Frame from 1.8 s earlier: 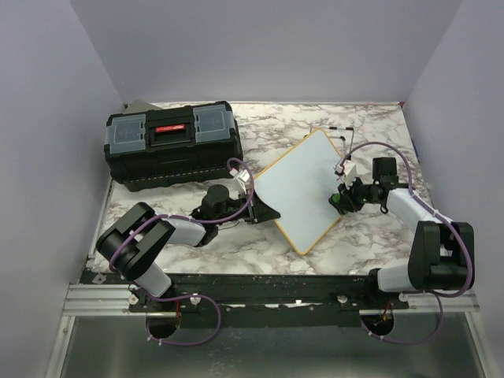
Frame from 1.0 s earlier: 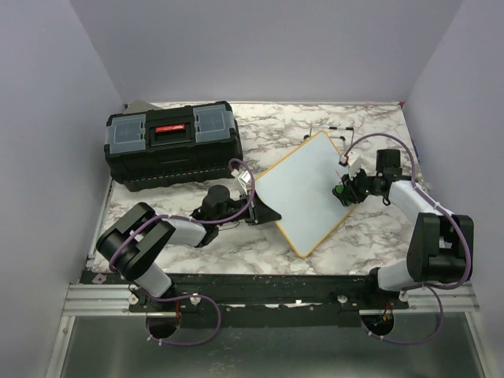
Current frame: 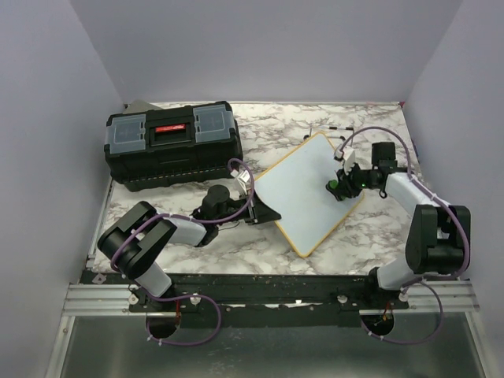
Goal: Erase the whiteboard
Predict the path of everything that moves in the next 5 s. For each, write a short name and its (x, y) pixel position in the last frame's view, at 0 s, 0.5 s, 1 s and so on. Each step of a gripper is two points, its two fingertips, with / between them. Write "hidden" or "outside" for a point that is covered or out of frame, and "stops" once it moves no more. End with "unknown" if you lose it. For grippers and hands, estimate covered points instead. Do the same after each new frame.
green and black eraser: (335, 189) (336, 190) (333, 177) (332, 174) (336, 179) (340, 171) (333, 166) (326, 167) (330, 171) (331, 165) (332, 167)
robot's right gripper: (333, 191)/(334, 188) (336, 190)/(338, 188) (326, 185)/(328, 183) (333, 170)/(335, 168) (327, 185)/(329, 182) (329, 164)/(332, 162) (322, 180)/(324, 178) (337, 169)/(340, 168) (325, 169)/(327, 168) (336, 173)/(338, 171) (328, 164)/(330, 162)

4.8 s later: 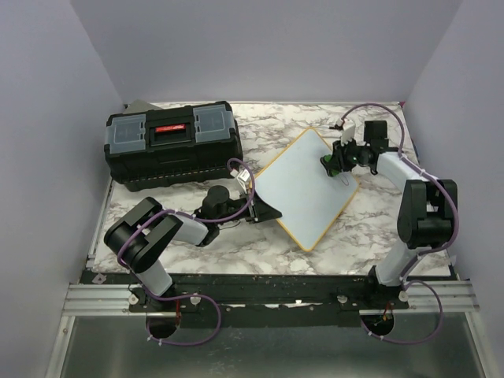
green and black eraser: (328, 165) (337, 170) (345, 176) (354, 182) (352, 181) (350, 179) (349, 178) (351, 179) (353, 180) (349, 178) (345, 176)
robot's right gripper: (327, 165)/(329, 164) (347, 178)/(350, 177) (334, 185)/(336, 183) (351, 182)/(354, 181) (342, 182)/(345, 181) (348, 184)/(350, 182) (347, 178)/(349, 177) (335, 184)/(337, 183) (352, 180)/(354, 179) (331, 177)/(333, 176) (350, 178)/(353, 177)

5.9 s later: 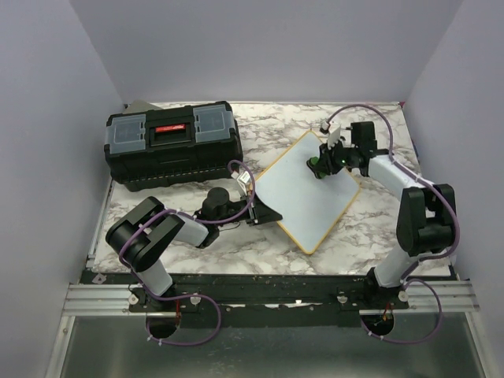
green and black eraser: (315, 166) (340, 169) (334, 173) (331, 172) (337, 170) (333, 170) (333, 172) (338, 173) (333, 173) (332, 180) (322, 178)
robot's right gripper: (314, 169)/(316, 167) (338, 169)/(341, 168) (326, 176)/(329, 174) (343, 175)/(346, 173) (330, 172)/(332, 170) (333, 172)/(335, 171) (335, 172)/(338, 171) (332, 174)/(334, 172) (335, 172)/(338, 170) (322, 192)/(324, 189) (330, 175)/(333, 174)

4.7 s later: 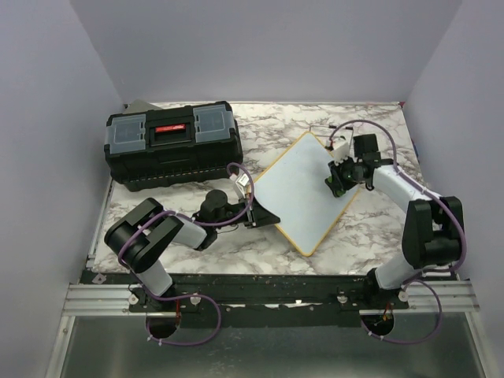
yellow-framed whiteboard: (306, 193) (305, 191) (308, 195) (311, 191) (315, 187) (327, 176) (336, 161) (341, 146) (342, 133) (347, 118) (355, 111)
green and black eraser: (334, 185) (313, 172) (318, 206) (329, 184) (339, 161) (362, 179) (363, 191) (363, 197) stops
robot's left gripper: (281, 219)/(281, 219) (280, 217)/(280, 217) (281, 222)/(281, 222) (280, 218)/(280, 218) (283, 212)/(283, 212) (287, 173)/(287, 173) (293, 151)/(293, 151) (309, 122)/(309, 122) (315, 107)/(315, 107) (323, 92)/(323, 92) (328, 87)/(328, 87)
robot's right gripper: (332, 186)/(335, 184) (311, 174)/(313, 172) (318, 207)/(320, 204) (322, 190)/(324, 188) (336, 164)/(339, 161) (362, 188)/(365, 186) (362, 196)/(364, 194) (360, 199)/(363, 197) stops

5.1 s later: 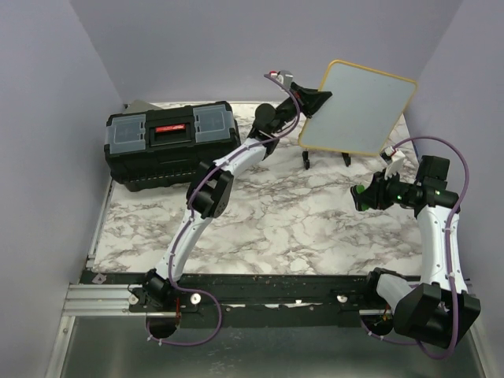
yellow-framed whiteboard: (357, 109) (339, 117) (332, 115) (327, 111) (320, 112) (318, 114) (317, 116) (316, 117) (314, 118) stops
black toolbox: (173, 145) (170, 144) (167, 142) (165, 141) (158, 139) (156, 137) stops
wire easel stand: (328, 142) (324, 144) (322, 142) (317, 140) (314, 139) stops
robot's left gripper: (326, 90)/(326, 90) (304, 101)/(304, 101) (296, 101)/(296, 101) (292, 96)/(293, 96) (282, 93)/(283, 94) (283, 97)/(284, 98) (276, 104)/(277, 105) (275, 105)/(276, 106) (273, 108)/(274, 110) (273, 107)/(274, 108) (271, 103)/(273, 106)

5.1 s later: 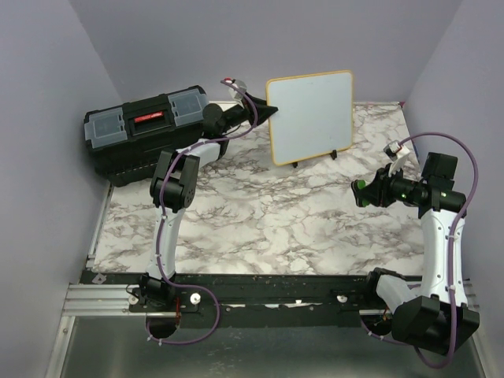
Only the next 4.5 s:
yellow-framed whiteboard: (310, 118) (312, 112) (307, 106) (295, 102) (290, 105) (304, 131) (321, 148) (320, 149) (315, 148) (311, 147)
wire easel stand: (311, 139) (305, 132) (299, 124) (284, 121) (284, 124) (299, 151) (315, 169) stops
robot's left gripper: (272, 103)/(273, 106) (271, 102)/(272, 105) (265, 92)/(265, 92) (258, 83)/(258, 83) (251, 105)/(251, 105) (266, 119)/(266, 119) (278, 134)/(278, 134) (277, 127)/(277, 127) (273, 131)/(273, 131) (264, 135)/(264, 135)

